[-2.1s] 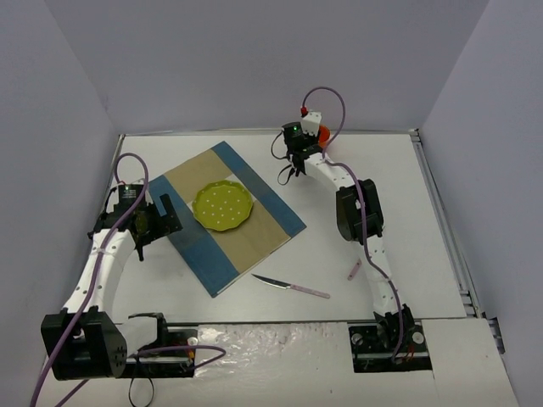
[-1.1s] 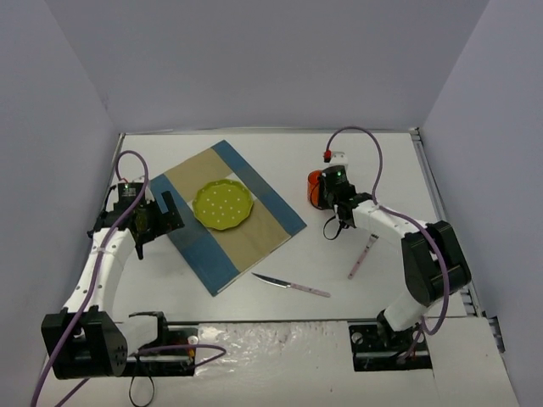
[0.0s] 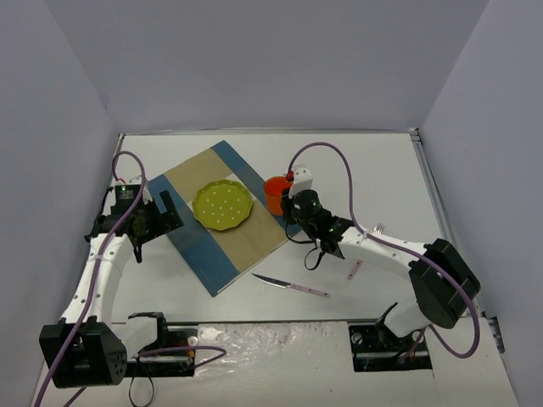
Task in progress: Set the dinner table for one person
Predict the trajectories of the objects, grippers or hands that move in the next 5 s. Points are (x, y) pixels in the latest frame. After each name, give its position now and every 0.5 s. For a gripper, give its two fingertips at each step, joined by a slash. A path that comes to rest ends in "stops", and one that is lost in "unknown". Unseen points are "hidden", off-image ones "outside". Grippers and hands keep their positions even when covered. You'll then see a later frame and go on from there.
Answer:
orange mug: (277, 196) (281, 213) (284, 215) stops
pink-handled fork: (366, 252) (366, 252) (366, 252) (366, 252) (366, 252) (366, 252) (366, 252) (366, 252) (364, 242) (356, 226) (344, 216)
robot's left gripper: (154, 238)/(181, 225) (154, 239)/(181, 226) (154, 239)/(181, 226) (158, 241)/(184, 227) (178, 246)/(206, 235) (203, 255)/(231, 244) (210, 255)/(239, 246) (216, 246)/(246, 242) (219, 241)/(249, 241) (247, 219)/(277, 224) (277, 217)/(305, 229)
robot's right gripper: (283, 204)/(285, 203) (285, 220)/(287, 219) (285, 226)/(288, 225) (281, 230)/(300, 227) (308, 216)/(331, 217) (347, 230)/(366, 238) (363, 243)/(377, 252) (367, 245)/(376, 251) (369, 244)/(370, 244) (353, 199)/(354, 200) (326, 190)/(327, 191)

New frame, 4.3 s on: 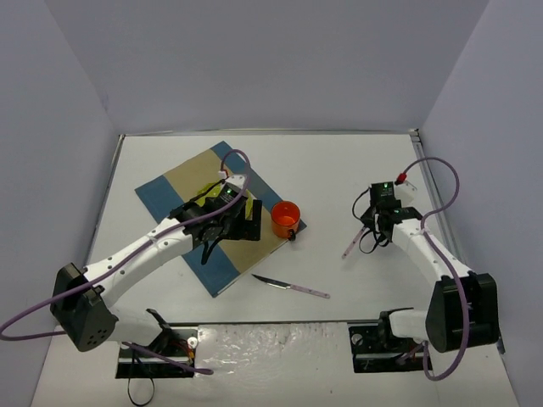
pink-handled fork: (362, 231) (350, 221) (337, 211) (326, 203) (326, 203) (325, 203) (320, 204) (291, 192) (221, 163) (206, 170) (192, 176)
robot's left gripper: (229, 231)/(259, 233) (275, 218)/(304, 229) (283, 211)/(309, 223) (296, 217)/(313, 227) (304, 220)/(309, 223) (306, 222)/(307, 223) (298, 226)/(299, 227) (277, 217)/(279, 218) (205, 187)/(207, 188) (180, 180)/(182, 181) (176, 190)/(177, 190)
robot's right gripper: (367, 222)/(368, 222) (329, 191)/(330, 192) (325, 193)/(326, 194) (324, 193)/(325, 194) (324, 193)/(325, 194) (321, 191)/(326, 196) (313, 182)/(336, 199) (354, 153)/(380, 173) (351, 161)/(377, 177) (343, 167)/(369, 180) (343, 168)/(370, 181)

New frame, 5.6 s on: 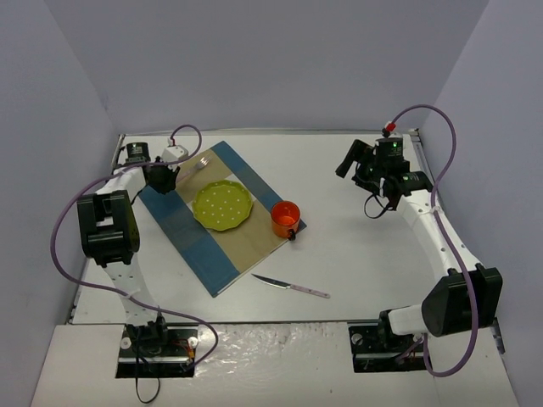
pink-handled knife: (291, 286) (291, 286) (291, 286) (291, 286) (291, 286) (291, 286) (291, 286) (291, 286) (290, 286) (293, 292) (274, 280)
robot's left gripper: (175, 186)/(176, 187) (176, 190)/(177, 191) (171, 188)/(175, 192) (165, 184)/(173, 189) (155, 173)/(171, 181) (156, 169)/(186, 162) (161, 218)/(192, 208) (159, 226)/(190, 216) (162, 226)/(193, 218) (160, 229)/(192, 222) (159, 231)/(191, 224)
robot's right gripper: (338, 171)/(364, 184) (335, 173)/(361, 185) (335, 173)/(360, 185) (334, 174)/(359, 186) (335, 175)/(361, 185) (340, 193)/(366, 197) (285, 251)/(306, 238) (285, 293)/(304, 281) (292, 295)/(303, 288) (297, 295)/(298, 294) (281, 290)/(282, 289)

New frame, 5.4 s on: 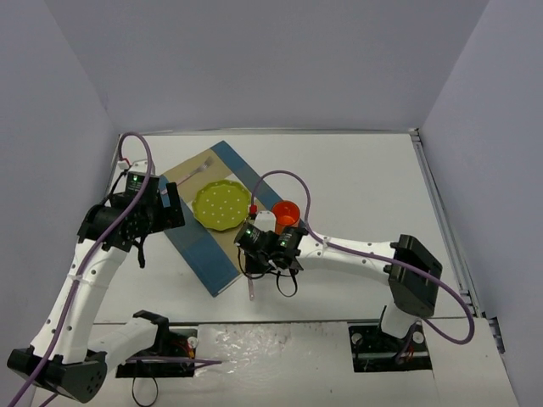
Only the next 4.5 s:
pink-handled knife: (249, 262) (241, 256) (237, 252) (239, 249) (240, 247) stops
robot's left gripper: (141, 226)/(176, 219) (124, 217)/(161, 210) (120, 220)/(158, 212) (119, 222)/(158, 215) (120, 223)/(158, 216) (119, 223)/(158, 216) (119, 224)/(157, 217) (106, 232)/(145, 223) (91, 236)/(133, 227) (89, 239)/(131, 229)
robot's right gripper: (248, 270)/(249, 270) (229, 259)/(231, 259) (230, 256)/(231, 257) (233, 248)/(234, 249) (234, 251)/(235, 252) (230, 245)/(236, 252) (226, 215)/(251, 227) (341, 165)/(378, 176) (405, 186)/(447, 196) (415, 194)/(457, 204)

